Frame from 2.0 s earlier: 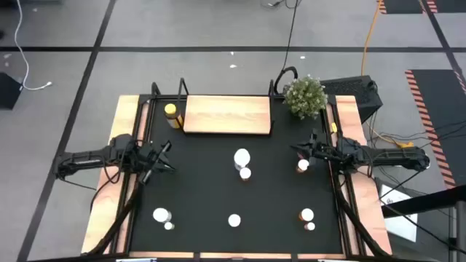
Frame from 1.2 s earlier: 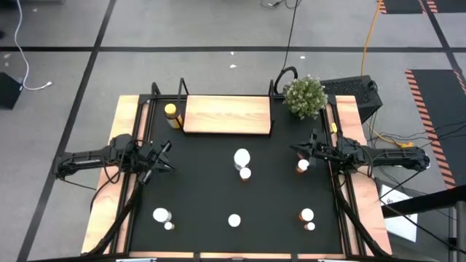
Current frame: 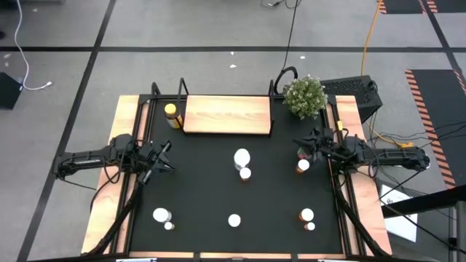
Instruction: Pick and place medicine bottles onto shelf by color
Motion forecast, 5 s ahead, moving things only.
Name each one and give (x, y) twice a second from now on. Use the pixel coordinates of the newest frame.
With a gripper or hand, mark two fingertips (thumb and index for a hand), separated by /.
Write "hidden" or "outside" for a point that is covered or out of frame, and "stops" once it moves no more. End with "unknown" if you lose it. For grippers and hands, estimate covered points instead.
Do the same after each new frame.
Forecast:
white-capped bottle with green and red label: (307, 149) (307, 149) (307, 149) (307, 149) (307, 149) (307, 149) (308, 149) (309, 148) (309, 147) (284, 138) (253, 111)
left gripper: (175, 170)/(174, 172) (175, 170)/(174, 172) (151, 130)/(154, 132) (131, 119)/(143, 124) (153, 114)/(159, 119) (187, 116)/(187, 120) (199, 114)/(200, 117) (199, 106)/(202, 110) (199, 99)/(203, 103) (197, 93)/(202, 98) (194, 96)/(198, 101)
right gripper: (293, 142)/(293, 140) (303, 135)/(304, 133) (293, 110)/(296, 106) (304, 119)/(305, 98) (310, 137)/(303, 122) (313, 149)/(302, 139) (314, 150)/(302, 142) (315, 149)/(303, 142) (316, 148)/(304, 142) (291, 140)/(279, 134) (259, 113)/(247, 108)

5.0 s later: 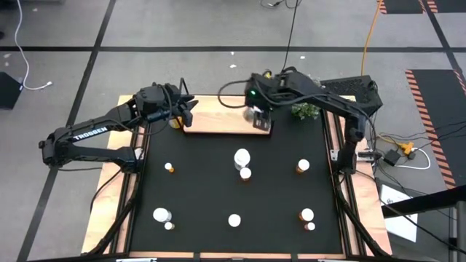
white-capped bottle with green and red label: (253, 111) (255, 93) (255, 98) stops
left gripper: (194, 96)/(198, 101) (194, 97)/(198, 102) (194, 96)/(198, 101) (194, 96)/(198, 101) (194, 97)/(197, 102) (195, 101)/(199, 107) (200, 110)/(202, 116) (202, 124)/(202, 130) (200, 138)/(201, 144) (199, 142)/(201, 148) (199, 141)/(201, 147)
right gripper: (259, 113)/(247, 108) (262, 95)/(248, 91) (263, 99)/(249, 95) (263, 100)/(248, 96) (264, 99)/(246, 92) (262, 109)/(245, 101) (257, 141)/(241, 132) (257, 158)/(242, 146) (252, 164)/(237, 152) (250, 163)/(235, 151) (251, 156)/(235, 144)

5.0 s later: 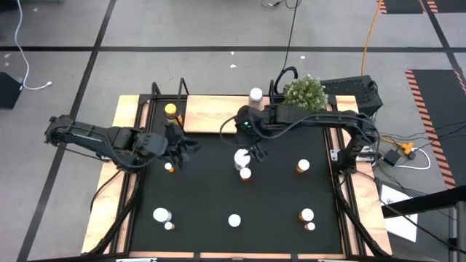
white bottle with purple label: (242, 159) (242, 159) (242, 159) (241, 154) (242, 127) (255, 107) (254, 113) (254, 116) (254, 116) (254, 116) hidden
left gripper: (199, 141)/(201, 147) (199, 140)/(201, 146) (198, 138)/(200, 144) (198, 135)/(200, 141) (198, 126)/(199, 132) (198, 120)/(201, 125) (199, 118)/(203, 124) (199, 118)/(203, 123) (202, 115)/(206, 120) (203, 122)/(206, 127) (201, 128)/(203, 133)
right gripper: (251, 156)/(235, 144) (250, 158)/(235, 148) (249, 159)/(235, 151) (248, 155)/(234, 149) (249, 128)/(236, 122) (262, 109)/(249, 104) (262, 114)/(248, 109) (266, 114)/(251, 105) (281, 119)/(268, 106) (272, 136)/(258, 125) (256, 143)/(246, 138)

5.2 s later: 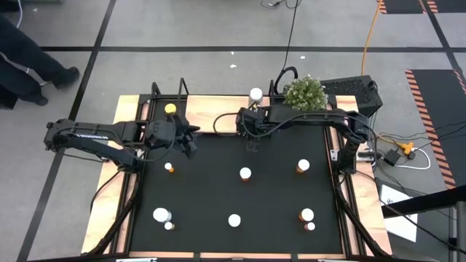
left gripper: (200, 128)/(202, 133) (200, 126)/(203, 132) (199, 125)/(203, 131) (199, 125)/(203, 131) (199, 125)/(203, 131) (200, 131)/(203, 137) (201, 142)/(203, 148) (180, 145)/(181, 151) (157, 163)/(156, 168) (144, 190)/(138, 194) (142, 195)/(132, 200)
right gripper: (253, 142)/(247, 139) (253, 133)/(248, 132) (253, 127)/(249, 126) (254, 122)/(250, 121) (254, 118)/(250, 117) (253, 122)/(249, 119) (250, 141)/(247, 132) (238, 158)/(237, 145) (209, 174)/(208, 161) (173, 194)/(171, 178) (163, 201)/(158, 184)

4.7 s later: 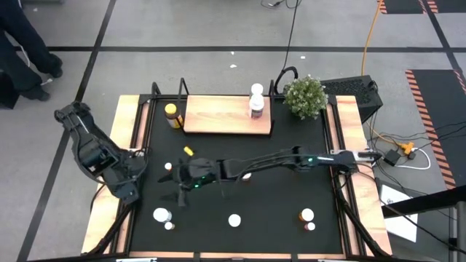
white bottle with pale label: (162, 215) (162, 215) (162, 215) (162, 215) (162, 215) (168, 212) (178, 205) (194, 214) (212, 227) (229, 240) (239, 241)
left gripper: (141, 193)/(132, 196) (144, 197)/(133, 202) (155, 204)/(143, 216) (165, 208)/(154, 224) (168, 209)/(160, 223) (173, 206)/(167, 217) (182, 200)/(175, 210) (192, 193)/(184, 206) (202, 186)/(194, 202) (212, 180)/(203, 199) (228, 198)/(218, 215)
right gripper: (161, 198)/(157, 181) (164, 204)/(158, 186) (173, 202)/(166, 185) (192, 180)/(188, 162) (214, 162)/(213, 144) (225, 164)/(225, 147) (231, 175)/(227, 158) (238, 177)/(236, 160) (245, 177)/(245, 161) (253, 177)/(255, 161) (264, 177)/(267, 161)
hand on the left: outside outside outside outside outside outside (15, 28)/(16, 33) (19, 30)/(19, 34) (23, 33)/(22, 36) (28, 35)/(25, 38) outside

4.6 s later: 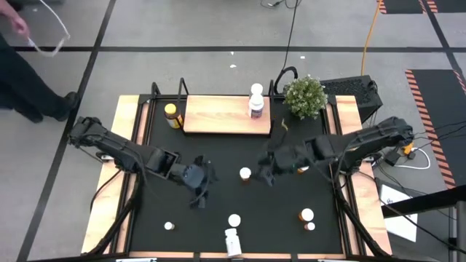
white bottle with pale label: (233, 243) (240, 241) (247, 239) (250, 238) (248, 232) (240, 226) (246, 228) (254, 223) (255, 182) (257, 150) (264, 139)
amber pill bottle with white cap: (234, 220) hidden hidden hidden hidden hidden hidden hidden (226, 207) stops
left gripper: (214, 178)/(205, 199) (232, 203)/(221, 219) (250, 227)/(238, 239) (253, 231)/(241, 242) (250, 223)/(237, 236) (245, 218)/(230, 231) (252, 223)/(238, 230) (261, 220)/(246, 223) (261, 186)/(248, 181) (258, 156)/(251, 145) (263, 147)/(258, 134)
right gripper: (254, 177)/(257, 161) (267, 178)/(270, 161) (279, 178)/(282, 162) (289, 176)/(291, 159) (295, 175)/(296, 158) (294, 175)/(296, 158) (294, 173)/(296, 156) (298, 168)/(297, 153) (289, 165)/(288, 151) (267, 151)/(271, 134) (265, 145)/(270, 128)
hand on the left: (28, 36)/(25, 39) outside outside outside outside outside (4, 11)/(1, 15) outside outside outside outside

